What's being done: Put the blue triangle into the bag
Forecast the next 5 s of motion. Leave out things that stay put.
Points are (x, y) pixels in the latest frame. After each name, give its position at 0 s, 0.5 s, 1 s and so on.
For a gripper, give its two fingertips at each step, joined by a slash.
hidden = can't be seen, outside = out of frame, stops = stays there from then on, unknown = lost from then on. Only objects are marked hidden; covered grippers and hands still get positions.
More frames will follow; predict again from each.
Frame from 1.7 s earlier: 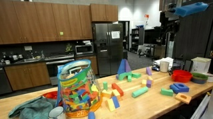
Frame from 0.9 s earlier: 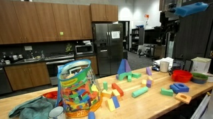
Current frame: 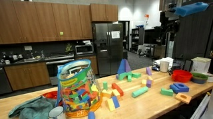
gripper: (170, 42)/(159, 46) (170, 42)/(159, 46) (165, 40)/(154, 45) (151, 47)/(140, 54) (133, 56)/(123, 63) (130, 57)/(120, 64) (128, 64)/(120, 73) (123, 74)/(116, 82) (119, 84)/(111, 90) (116, 87)/(106, 91) (114, 87)/(104, 91)

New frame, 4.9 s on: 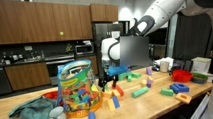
blue triangle block: (115, 102) (115, 102) (115, 102) (115, 102) (116, 102) (115, 100) (115, 98) stops
gripper: (114, 87)/(104, 91) (116, 83)/(107, 88) (116, 83)/(107, 88) (117, 89)/(108, 93) (122, 93)/(113, 97) (122, 92)/(113, 97) (122, 89)/(114, 93) (120, 93)/(110, 97) (116, 91)/(107, 96) (117, 89)/(109, 93) (121, 90)/(113, 96)

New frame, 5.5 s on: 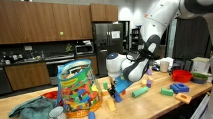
blue triangle block: (117, 97) (117, 97) (114, 95) (110, 87) (106, 79) hidden hidden hidden (79, 53) (87, 74) (86, 84)
gripper: (121, 92)/(114, 96) (118, 93)/(114, 96) (116, 92)/(112, 95) (112, 84)/(108, 87) (108, 75)/(104, 78) (102, 66)/(98, 69) (98, 59)/(94, 62) (93, 54)/(88, 56) (84, 54)/(79, 56) (88, 57)/(81, 60) (91, 55)/(81, 60)

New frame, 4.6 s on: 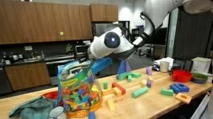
blue triangle block: (89, 80) (85, 86) stops
gripper: (89, 57)/(81, 61) (92, 55)/(81, 59) (97, 53)/(87, 56) (109, 58)/(100, 62) (115, 64)/(107, 70) (120, 74)/(114, 81) (123, 76)/(118, 84) (123, 82)/(117, 90) (121, 85)/(114, 92) (119, 88)/(112, 95) (114, 91)/(107, 98)

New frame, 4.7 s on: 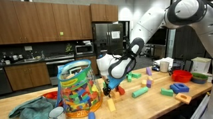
orange arch block: (115, 94) (114, 94) (112, 94) (112, 94) (112, 94) (114, 95) (114, 95) (114, 94) (113, 88) (112, 80) (111, 74)
gripper: (117, 89)/(110, 96) (113, 91)/(105, 98) (112, 89)/(104, 96) (113, 87)/(105, 93) (116, 86)/(109, 92) (118, 88)/(111, 95) (117, 90)/(111, 96) (114, 93)/(113, 95) (112, 88)/(110, 90) (111, 80)/(109, 82) (110, 74)/(108, 75)

